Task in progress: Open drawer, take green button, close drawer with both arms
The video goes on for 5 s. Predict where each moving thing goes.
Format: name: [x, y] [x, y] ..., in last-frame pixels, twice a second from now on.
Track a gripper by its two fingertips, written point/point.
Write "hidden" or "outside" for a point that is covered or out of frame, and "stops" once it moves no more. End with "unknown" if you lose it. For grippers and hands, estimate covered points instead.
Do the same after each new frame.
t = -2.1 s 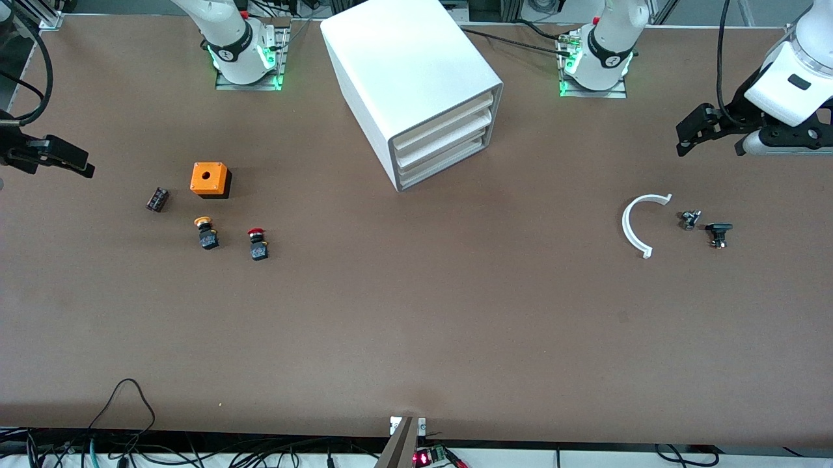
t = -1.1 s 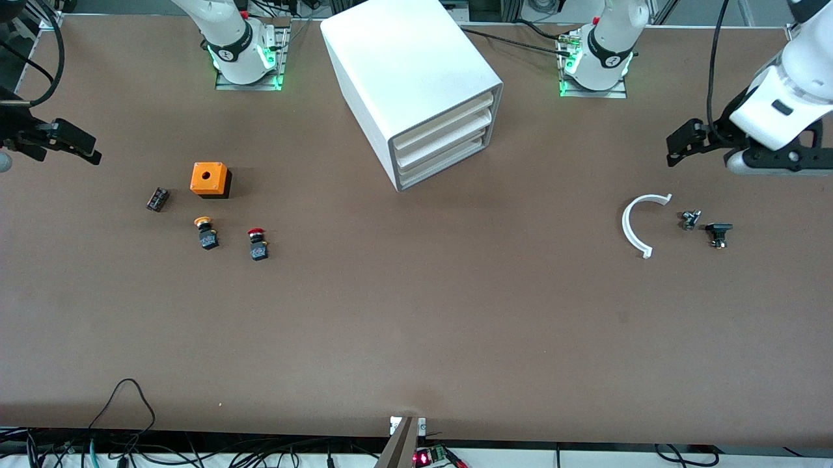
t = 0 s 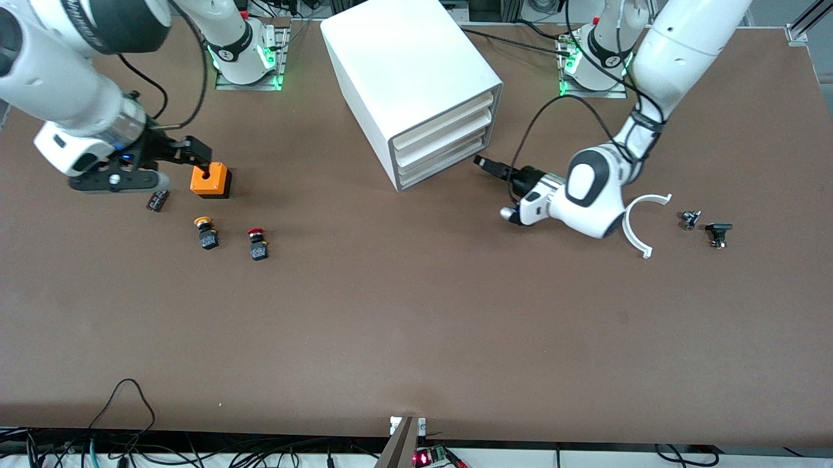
white bottom drawer: [420, 133] [420, 133] [431, 145] [449, 167] [458, 179] [462, 185] stops
green push button: hidden hidden hidden [453, 172] [461, 184] [465, 190] hidden [465, 190] stops
robot's left gripper: [473, 157]/[490, 164] [447, 140]/[463, 147] [450, 142]/[456, 144] [493, 202]/[498, 204] [554, 226]/[576, 237] [671, 187]/[712, 204] [701, 162]/[754, 165] stops
robot's right gripper: [160, 170]/[207, 169] [181, 178]/[227, 176] [185, 187]/[230, 184] [205, 196]/[250, 192] [297, 214]/[339, 201] [386, 218]/[417, 190] [449, 215]/[465, 179] [462, 211]/[467, 176] [459, 210]/[460, 177] [467, 206]/[466, 174] [466, 206]/[464, 177]

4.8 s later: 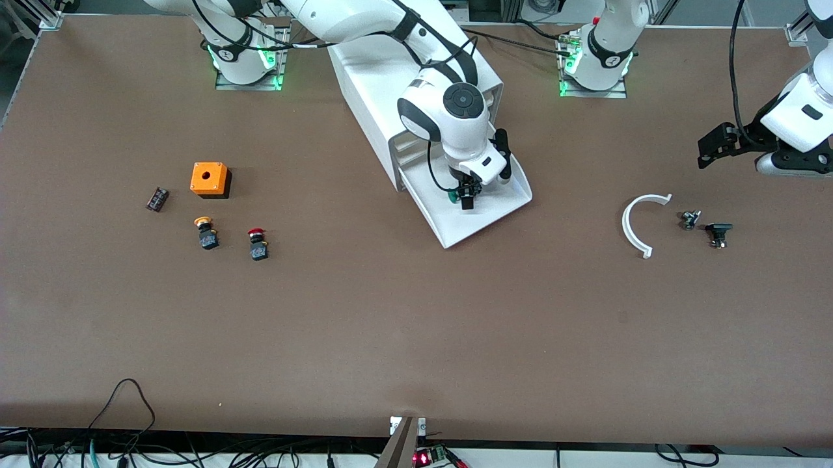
white bottom drawer: [462, 185] [462, 185] [462, 185] [462, 185] [462, 185] [459, 181] [438, 154] [421, 133] stops
green push button: [465, 190] [465, 190] [465, 190] [469, 190] [407, 234] [359, 255] [328, 249] [308, 239] [303, 235] stops
robot's left gripper: [701, 164]/[754, 166] [701, 164]/[754, 166] [699, 168]/[750, 170] [672, 209]/[718, 211] [563, 246]/[600, 243] [491, 241]/[522, 231] [458, 197]/[489, 193] [444, 163]/[476, 163] [496, 220]/[529, 212] [615, 202]/[661, 197] [686, 158]/[740, 159]
robot's right gripper: [466, 206]/[464, 175] [466, 203]/[464, 184] [466, 200]/[465, 187] [476, 197]/[475, 184] [418, 244]/[424, 229] [358, 268]/[370, 256] [326, 259]/[341, 255] [289, 248]/[304, 248] [292, 236]/[308, 238] [274, 233]/[309, 242] [215, 227]/[257, 243]

